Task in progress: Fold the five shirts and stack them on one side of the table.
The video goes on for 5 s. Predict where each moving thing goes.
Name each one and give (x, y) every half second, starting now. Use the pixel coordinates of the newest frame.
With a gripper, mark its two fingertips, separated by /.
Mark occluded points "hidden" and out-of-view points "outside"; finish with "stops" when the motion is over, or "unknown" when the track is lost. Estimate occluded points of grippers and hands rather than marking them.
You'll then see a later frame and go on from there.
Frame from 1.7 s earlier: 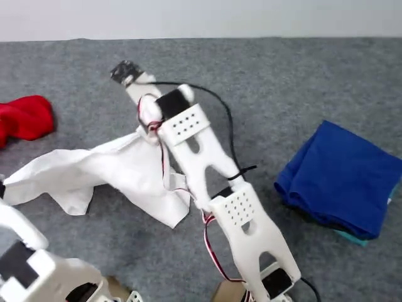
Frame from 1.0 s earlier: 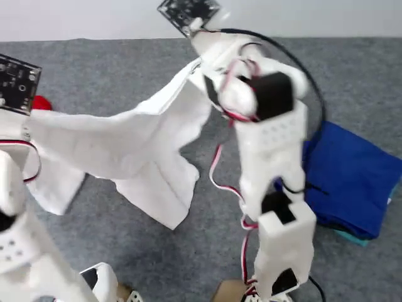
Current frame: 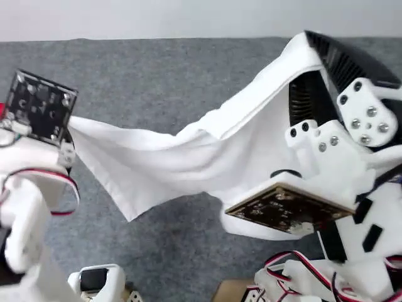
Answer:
white printed T-shirt: (210, 152) (207, 161) (203, 171) (191, 171) (179, 155) (180, 138) (181, 143) (186, 162) (189, 155) (190, 144) (189, 140)
left gripper: (65, 121)/(61, 125) (58, 135)/(56, 139) (50, 150)/(52, 154) (51, 145)/(55, 150) (57, 109)/(61, 114) (59, 81)/(64, 85) (75, 95)/(77, 98) (95, 138)/(90, 140) (96, 143)/(92, 145) stops
right gripper: (300, 43)/(307, 33) (308, 42)/(315, 32) (316, 41)/(323, 31) (297, 43)/(304, 35) (258, 34)/(263, 30) (248, 15)/(254, 9) (245, 34)/(250, 29) (252, 77)/(257, 73) (258, 58)/(263, 54) (236, 20)/(240, 15) (227, 9)/(231, 3)

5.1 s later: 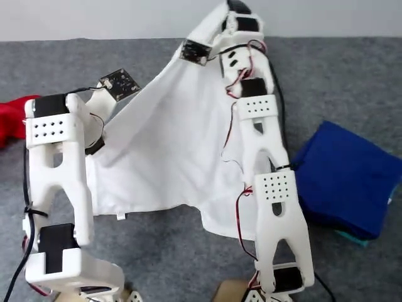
white printed T-shirt: (188, 140) (188, 138) (187, 160) (187, 162) (186, 168) (184, 172) (183, 174) stops
left gripper: (97, 142)/(92, 144) (94, 138)/(89, 140) (89, 146)/(84, 148) (82, 150)/(78, 152) (82, 160)/(77, 161) (83, 172)/(79, 174) (85, 184)/(80, 186) (80, 185)/(66, 185) (103, 164)/(88, 163) (169, 166)/(153, 160) (222, 208)/(210, 192)
right gripper: (225, 6)/(229, 1) (231, 6)/(234, 1) (233, 70)/(238, 67) (249, 78)/(254, 75) (258, 117)/(263, 114) (258, 162)/(263, 160) (256, 195)/(261, 194) (256, 191)/(274, 191) (269, 170)/(291, 168) (295, 157)/(319, 155) outside

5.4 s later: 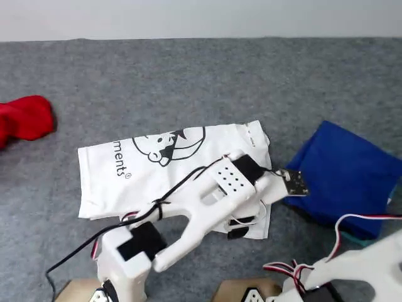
white printed T-shirt: (181, 176) (181, 175) (179, 173) (176, 169) stops
left gripper: (231, 238)/(223, 217) (230, 235)/(225, 221) (231, 216)/(228, 211) (228, 188)/(225, 184) (217, 162)/(214, 158) (204, 158)/(194, 146) (175, 140)/(162, 133) (134, 157)/(117, 151) (94, 173)/(73, 170) (95, 181)/(73, 180) (98, 185)/(82, 184)

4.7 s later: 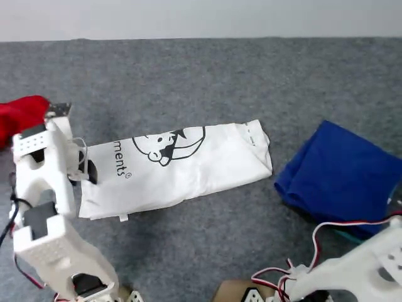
white printed T-shirt: (173, 167) (175, 167) (158, 169) (136, 170) (165, 164) (183, 160) (187, 161) (185, 165) stops
left gripper: (95, 184)/(73, 184) (100, 186)/(87, 184) (77, 181)/(72, 181) (60, 167)/(55, 167) (144, 143)/(140, 143) (192, 143)/(188, 142) (217, 141)/(210, 139) (217, 147)/(200, 141) (190, 155)/(175, 148) (178, 161)/(167, 155) (189, 164)/(184, 161)

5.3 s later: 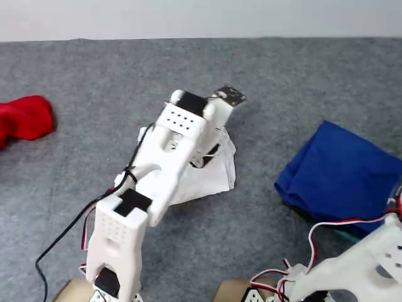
left gripper: (199, 167)/(193, 165) (221, 188)/(212, 184) (217, 177)/(202, 169) (196, 182)/(189, 179) (215, 197)/(208, 193) (185, 166)/(175, 161) (141, 157)/(134, 154) (146, 130)/(133, 128) (58, 153)/(39, 154) outside outside
right gripper: outside outside outside outside outside outside outside outside (295, 148)/(320, 147) (258, 146)/(280, 143) (221, 144)/(239, 139)

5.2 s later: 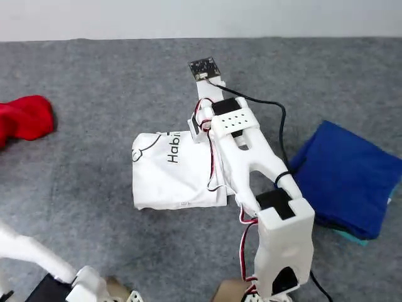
white printed T-shirt: (183, 169) (183, 169) (190, 160) (190, 160) (190, 160) (191, 162) (192, 164) (192, 164) (191, 164) (189, 157) (188, 145)
right gripper: (207, 143)/(222, 138) (212, 142)/(217, 140) (225, 130)/(230, 128) (219, 133)/(232, 128) (218, 151)/(235, 144) (219, 174)/(232, 168) (217, 166)/(229, 162) (208, 166)/(219, 162) (202, 169)/(210, 166) (203, 155)/(208, 153) (203, 135)/(208, 132)

